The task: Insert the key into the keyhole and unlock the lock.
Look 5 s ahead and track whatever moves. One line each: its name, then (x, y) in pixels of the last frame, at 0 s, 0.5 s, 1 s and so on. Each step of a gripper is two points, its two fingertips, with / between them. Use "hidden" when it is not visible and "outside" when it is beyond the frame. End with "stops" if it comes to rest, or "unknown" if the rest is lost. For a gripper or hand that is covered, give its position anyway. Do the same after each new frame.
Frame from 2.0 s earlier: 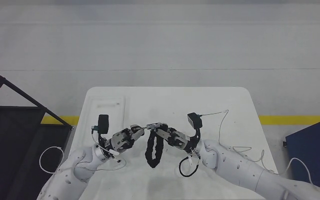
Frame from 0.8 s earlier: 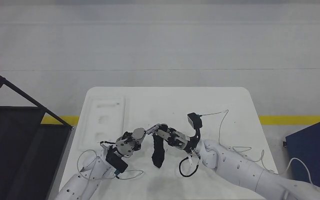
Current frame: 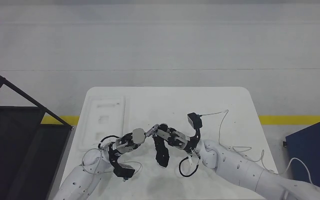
black fabric-covered chain lock: (161, 145) (158, 145) (157, 145) (156, 143) (159, 139) (156, 136) (150, 136) (149, 137) (149, 139) (149, 140) (151, 138)
silver key: (142, 135) (142, 134) (142, 134) (142, 131) (146, 126) (145, 124) (139, 125) (138, 125) (140, 125) (144, 124) (157, 118)
robot's left gripper: (146, 134)/(147, 134) (145, 130)/(145, 130) (131, 123)/(151, 134) (120, 107)/(145, 128) (123, 109)/(136, 126) (134, 126)/(137, 143) (142, 135)/(144, 153) (148, 142)/(149, 149) (147, 142)/(147, 142) (144, 141)/(144, 141) (141, 140)/(141, 141)
robot's right gripper: (156, 129)/(156, 129) (156, 129)/(156, 129) (156, 129)/(156, 129) (155, 128)/(155, 128) (163, 120)/(163, 120) (159, 119)/(159, 119) (151, 119)/(151, 118) (150, 120)/(150, 119) (151, 121)/(151, 121) (155, 121)/(155, 120) (167, 116)/(167, 115)

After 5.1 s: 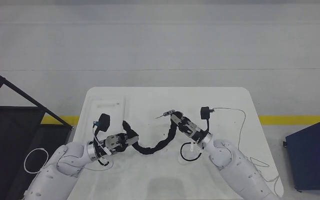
black fabric-covered chain lock: (152, 137) (165, 140) (171, 148) (170, 147) (169, 147) (167, 147) stops
silver key: (159, 117) (174, 120) (177, 125) (174, 125) (174, 125) (168, 125) (162, 124) (158, 123) (158, 120) (158, 117) (158, 117)
robot's left gripper: (139, 136)/(139, 137) (151, 148)/(152, 148) (155, 160)/(155, 161) (154, 151)/(159, 159) (148, 140)/(160, 162) (135, 125)/(141, 146) (131, 122)/(134, 141) stops
robot's right gripper: (171, 114)/(171, 114) (186, 119)/(186, 118) (185, 124)/(186, 124) (182, 123)/(183, 123) (182, 123)/(182, 123) (180, 123)/(180, 122) (170, 121)/(170, 121) (164, 120)/(164, 120) (170, 123)/(170, 123) (169, 123)/(184, 119) (163, 129)/(186, 114)

